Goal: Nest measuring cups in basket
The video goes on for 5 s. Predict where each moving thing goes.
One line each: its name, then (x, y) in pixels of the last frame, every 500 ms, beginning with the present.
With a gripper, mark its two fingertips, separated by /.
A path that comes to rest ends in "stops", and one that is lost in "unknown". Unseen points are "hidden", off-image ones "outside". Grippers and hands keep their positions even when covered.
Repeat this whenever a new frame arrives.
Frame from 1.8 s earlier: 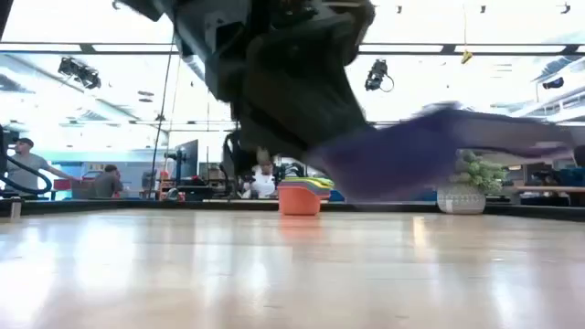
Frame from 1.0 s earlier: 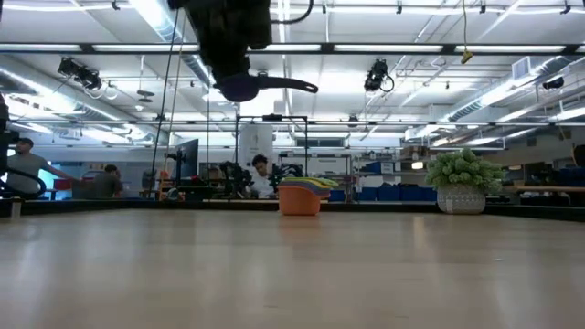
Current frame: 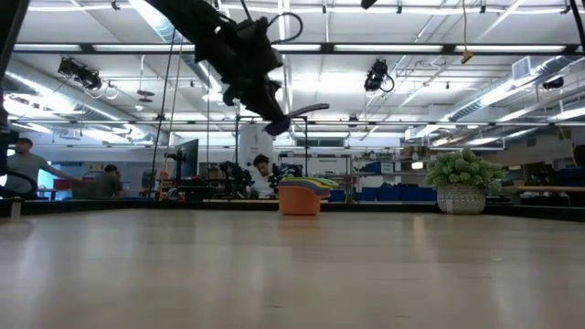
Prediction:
purple measuring cup: (288, 121) (295, 143) (302, 165) (301, 182) stops
robot's left gripper: (285, 120)/(285, 120) (298, 149)/(298, 149) (303, 166)/(303, 167) (301, 168)/(298, 170) (276, 134)/(276, 134) (242, 156)/(242, 154) (257, 184)/(258, 183) (279, 179)/(279, 178) (289, 186)/(290, 185) (297, 182)/(297, 181) (277, 173)/(278, 172)
robot's right gripper: (364, 8)/(364, 8) (354, 25)/(354, 25) (349, 31)/(349, 32) (350, 35)/(350, 35) (366, 54)/(366, 54) (354, 113)/(354, 113) (334, 159)/(334, 159) (333, 174)/(333, 174) (328, 189)/(328, 189) (323, 192)/(323, 192) (334, 156)/(334, 156)

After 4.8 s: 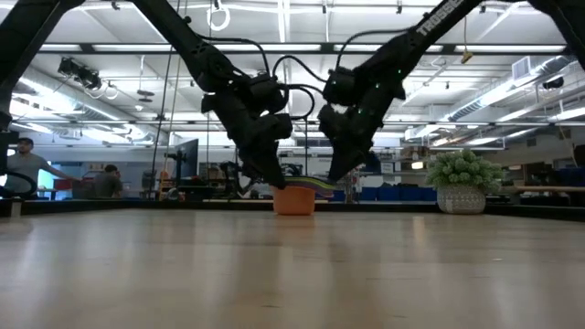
robot's left gripper: (285, 187)/(286, 185) (272, 149)/(272, 148) (271, 145)/(271, 144) (279, 142)/(279, 142) (282, 145)/(281, 145) (269, 152)/(268, 152) stops
robot's right gripper: (329, 181)/(329, 181) (342, 135)/(343, 136) (342, 133)/(343, 133) (341, 132)/(342, 133) (354, 135)/(353, 136) (376, 105)/(375, 105) (413, 38)/(413, 38) (420, 48)/(420, 48) (423, 51)/(422, 51) (422, 96)/(422, 96) (415, 93)/(414, 94)

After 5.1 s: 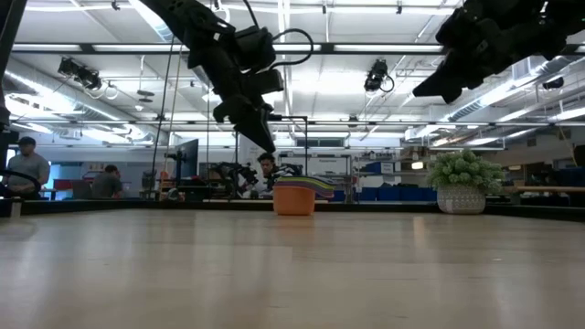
robot's left gripper: (273, 150)/(273, 150) (289, 140)/(289, 140) (287, 142)/(287, 142) (286, 142)/(286, 142) (293, 137)/(293, 137) (293, 137)/(296, 134) (297, 155)/(297, 161) (297, 165)/(297, 175) (296, 159)/(294, 168) (296, 173)/(295, 186) (298, 178)/(298, 191)

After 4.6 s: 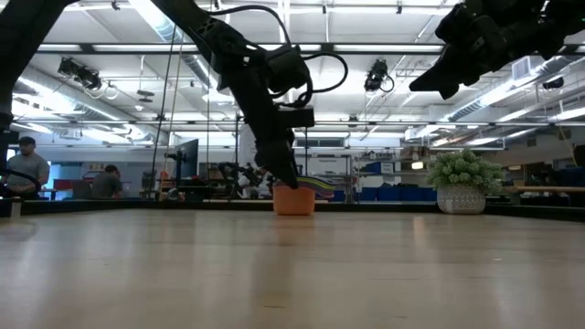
robot's left gripper: (296, 173)/(296, 186) (299, 178)/(300, 191) (297, 181)/(297, 195) (300, 186)/(302, 199) (299, 186)/(301, 199) (299, 187)/(301, 199) (298, 188)/(299, 198) (299, 189)/(300, 197) (298, 188)/(299, 193) stops

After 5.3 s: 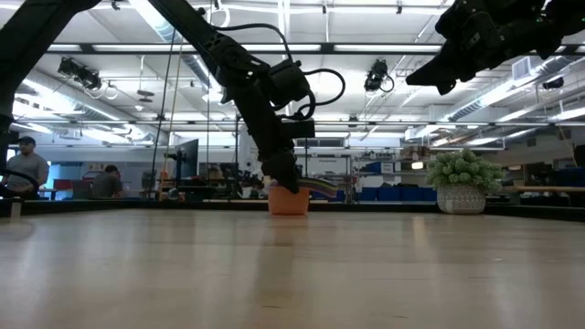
robot's left gripper: (295, 187)/(296, 192) (295, 187)/(296, 191) (292, 185)/(293, 189) (293, 185)/(294, 188) (293, 185)/(293, 188) (291, 186)/(292, 189) (291, 177)/(294, 180) (298, 175)/(303, 179) (299, 169)/(307, 173) (294, 160)/(295, 170) (291, 151)/(297, 165)

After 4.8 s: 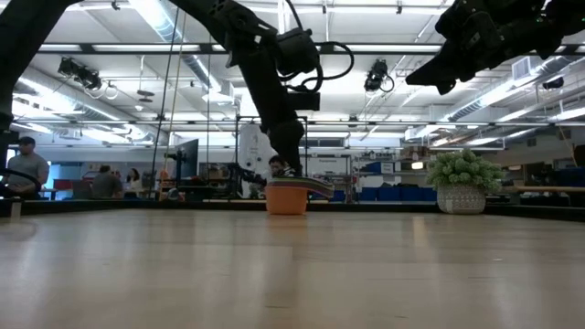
robot's left gripper: (294, 157)/(300, 167) (290, 152)/(298, 169) (287, 168)/(297, 188) (285, 173)/(297, 190) (290, 175)/(300, 191) (291, 180)/(301, 197) (291, 187)/(301, 202) (290, 187)/(299, 202) (292, 187)/(299, 201) (296, 190)/(301, 198) (297, 191)/(301, 198)

